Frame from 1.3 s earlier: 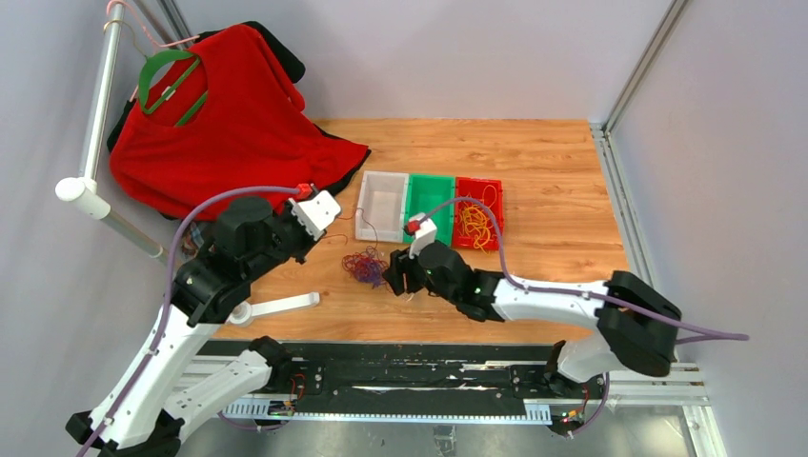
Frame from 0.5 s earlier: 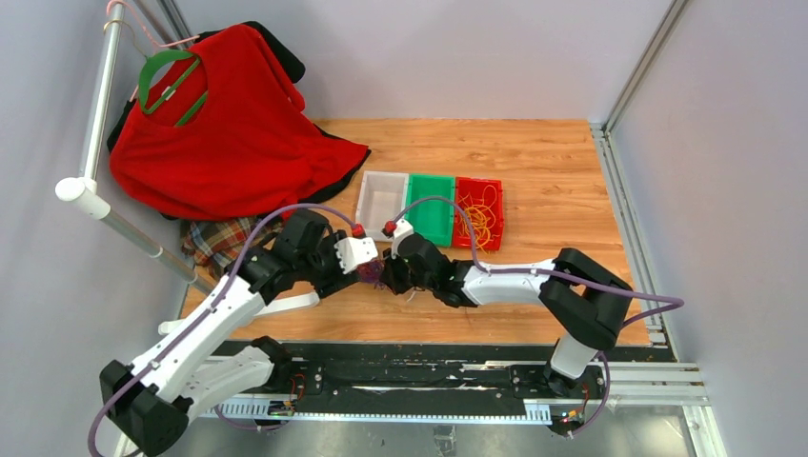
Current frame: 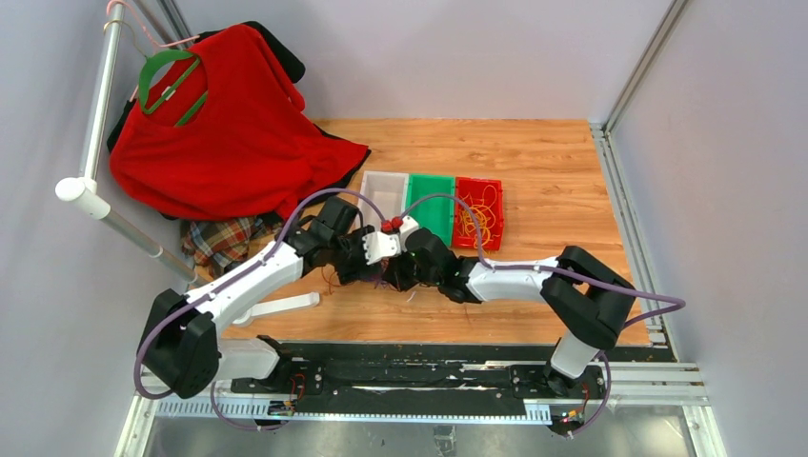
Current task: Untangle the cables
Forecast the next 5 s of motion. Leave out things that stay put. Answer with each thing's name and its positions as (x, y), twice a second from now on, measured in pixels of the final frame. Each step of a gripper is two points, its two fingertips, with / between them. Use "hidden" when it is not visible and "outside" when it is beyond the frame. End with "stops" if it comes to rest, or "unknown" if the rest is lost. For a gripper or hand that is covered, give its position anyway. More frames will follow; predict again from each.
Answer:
dark purple cable: (375, 273) (380, 271) (384, 269) (389, 268) (380, 266) (391, 266) (387, 262) (366, 266) (355, 283) (343, 299) (341, 299)
red cable: (357, 274) (360, 271) (363, 268) (366, 265) (351, 267) (361, 277) (363, 283) (350, 281) (347, 281) stops
light purple cable: (377, 276) (378, 274) (379, 271) (380, 269) (367, 268) (376, 276) (369, 279) (350, 279) (345, 284) stops
robot's left gripper: (361, 254)/(365, 276) (362, 263)/(362, 266) (348, 250)/(348, 250) (324, 207)/(324, 207) (313, 187)/(313, 187) (309, 250)/(309, 250) (284, 294)/(284, 294) (280, 286)/(280, 286) (268, 292)/(268, 293) (293, 238)/(300, 276) (324, 254)/(333, 284)
robot's right gripper: (383, 277)/(384, 276) (388, 278)/(388, 278) (409, 277)/(409, 277) (437, 282)/(437, 282) (451, 271)/(451, 271) (481, 218)/(482, 218) (578, 156)/(579, 156) (644, 123)/(645, 123) (716, 124)/(717, 125) (519, 176)/(526, 177) (438, 240)/(449, 236)

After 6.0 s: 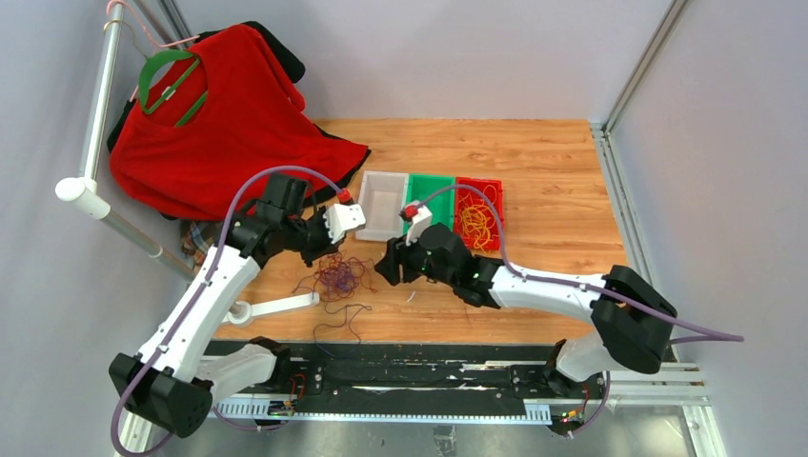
dark purple cable: (340, 295) (341, 303) (348, 298) (353, 270) (332, 205) (373, 257) (375, 270) (370, 276) (358, 276) (349, 277) (343, 281)
red cable: (335, 275) (338, 279) (352, 284) (373, 294) (392, 293) (396, 284) (379, 278) (366, 274) (355, 272) (347, 275) (342, 281)
light purple cable: (340, 280) (341, 287) (351, 290) (369, 299) (398, 294) (400, 294) (387, 292) (376, 290) (366, 288) (359, 289) (355, 294)
robot's left gripper: (338, 250)/(338, 250) (339, 235)/(339, 235) (337, 213)/(337, 213) (307, 145)/(307, 145) (211, 57)/(211, 57) (285, 162)/(288, 164) (335, 236)/(348, 265) (352, 257)/(356, 271) (349, 247)/(349, 247) stops
robot's right gripper: (376, 267)/(391, 259) (348, 274)/(364, 262) (328, 258)/(339, 248) (361, 275)/(371, 269) (396, 278)/(407, 272) (402, 266)/(403, 265) (370, 260)/(371, 260) (360, 265)/(361, 264) (358, 270)/(372, 255) (357, 254)/(371, 242) (347, 258)/(361, 246)

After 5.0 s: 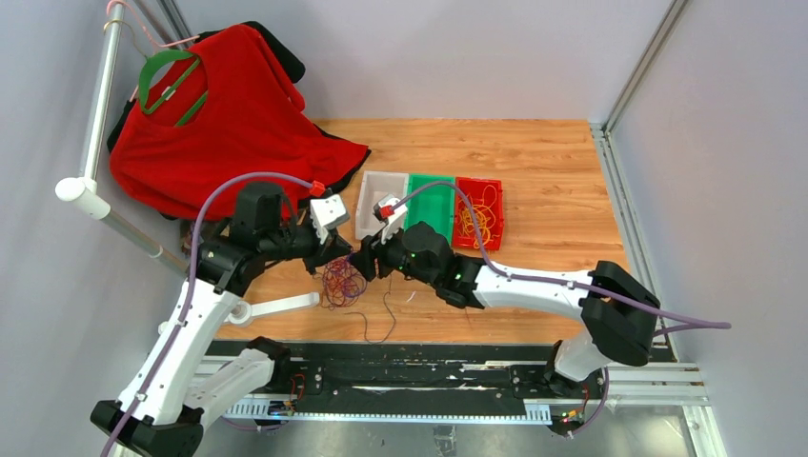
dark purple cable: (343, 282) (339, 267) (331, 244) (324, 215) (338, 186) (376, 175) (394, 161) (423, 138) (428, 171) (429, 200) (429, 206)
red cable: (342, 282) (353, 276) (383, 276) (408, 275) (412, 278) (408, 284) stops
light purple cable: (355, 294) (367, 292) (401, 295) (429, 298) (434, 299) (432, 306) (434, 309) (439, 307) stops
robot's left gripper: (351, 250)/(351, 250) (356, 248)/(356, 248) (345, 228)/(345, 228) (309, 170)/(309, 170) (333, 140)/(333, 140) (373, 118)/(373, 118) (398, 105)/(398, 105) (428, 94)/(428, 94) (439, 143)/(439, 143) (437, 165)/(437, 165) (436, 191)/(436, 191)
robot's right gripper: (347, 258)/(362, 246) (366, 263)/(368, 262) (405, 274)/(405, 273) (431, 276)/(432, 276) (427, 275)/(428, 275) (421, 282)/(427, 279) (425, 281)/(438, 275) (445, 275)/(460, 270) (458, 266)/(473, 262) (463, 264)/(478, 262) (467, 264)/(482, 262)

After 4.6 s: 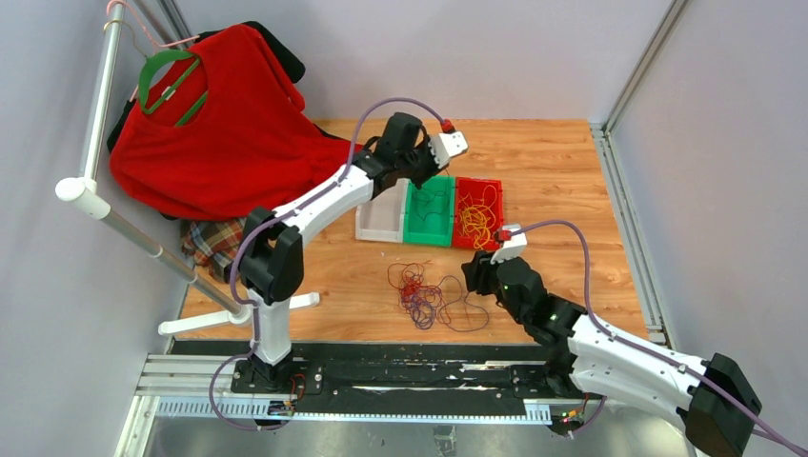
red cable: (410, 285) (410, 285) (410, 285) (410, 285) (411, 288) (407, 280) (398, 274) (391, 277) (396, 277) (395, 264) (374, 234)
light purple cable: (441, 304) (441, 304) (441, 304) (441, 304) (441, 304) (437, 298) (431, 295) (427, 298) (427, 301) (425, 300) (411, 283)
robot's left gripper: (439, 171)/(439, 171) (437, 193)/(437, 193) (428, 180)/(439, 208) (409, 223)/(413, 256) (411, 266)/(408, 288) (410, 272)/(410, 272) (395, 262)/(395, 262) (390, 258)/(390, 258) (381, 224)/(381, 224) (352, 129)/(352, 129) (297, 44)/(297, 44)
robot's right gripper: (464, 264)/(479, 261) (468, 265)/(483, 262) (467, 262)/(482, 260) (466, 262)/(481, 259) (462, 266)/(477, 263) (458, 268)/(470, 265) (418, 264)/(438, 253) (396, 266)/(409, 257) (417, 279)/(428, 274) (423, 286)/(434, 281) (427, 286)/(442, 280)

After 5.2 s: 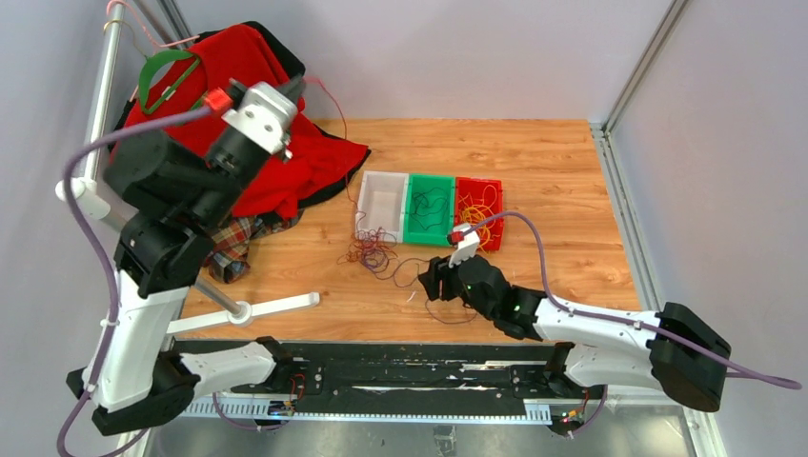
red cable: (360, 222) (356, 245) (355, 249) (362, 249) (366, 250) (362, 250) (362, 251) (371, 257) (391, 266) (398, 268) (402, 268)
light purple cable: (400, 271) (393, 271) (393, 269) (396, 270) (398, 271) (398, 272) (398, 273) (402, 276) (424, 286) stops
robot's left gripper: (306, 78)/(306, 78) (301, 176)/(301, 176) (271, 226)/(271, 226) (299, 232)/(317, 258) (325, 243)/(335, 267) (328, 245)/(329, 249) (325, 249)/(326, 251) (329, 237)/(334, 252) (344, 238)/(348, 255) (365, 243)/(365, 261) (367, 253)/(367, 254)
robot's right gripper: (420, 275)/(438, 268) (389, 274)/(407, 264) (408, 272)/(409, 272) (445, 272)/(446, 271) (440, 267)/(444, 266) (420, 261)/(427, 258) (370, 249)/(382, 243) (402, 274)/(402, 274) (432, 285)/(432, 284) stops

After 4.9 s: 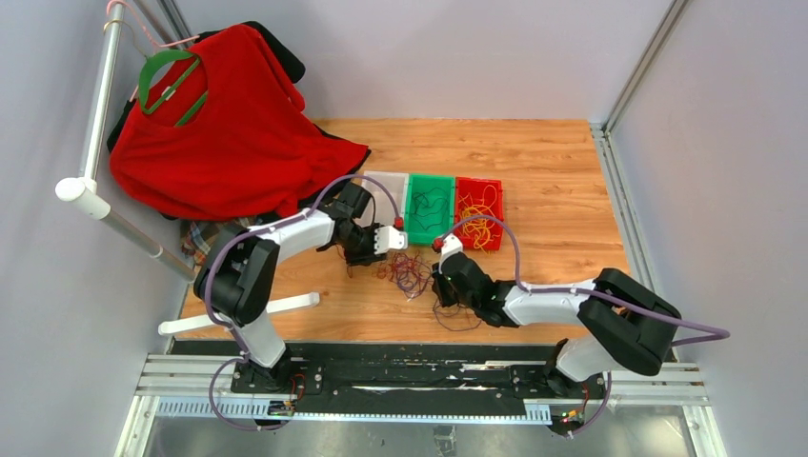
red cable: (401, 269) (404, 266) (393, 240) (333, 237) (345, 244) (345, 244) (350, 231) (349, 198) (341, 166) (336, 146) (331, 126)
light purple cable: (425, 287) (437, 290) (441, 284) (370, 268) (379, 275) (382, 276) (391, 285) (410, 300) (423, 307) (428, 307) (434, 308)
robot's left gripper: (369, 253)/(369, 265) (357, 236)/(357, 236) (327, 162)/(327, 162) (336, 171)/(336, 171) (332, 173)/(332, 173) (335, 172)/(335, 172) (332, 142)/(332, 142) (272, 29)/(272, 29) outside outside (288, 27)/(288, 27)
robot's right gripper: (434, 287)/(434, 286) (445, 287)/(445, 286) (453, 287)/(456, 286) (397, 243)/(418, 228) (351, 243)/(370, 224) (354, 228)/(357, 225) (357, 257)/(358, 257) (405, 291)/(408, 290) (424, 299)/(433, 295) (436, 293)/(445, 289) (422, 267)/(443, 256)

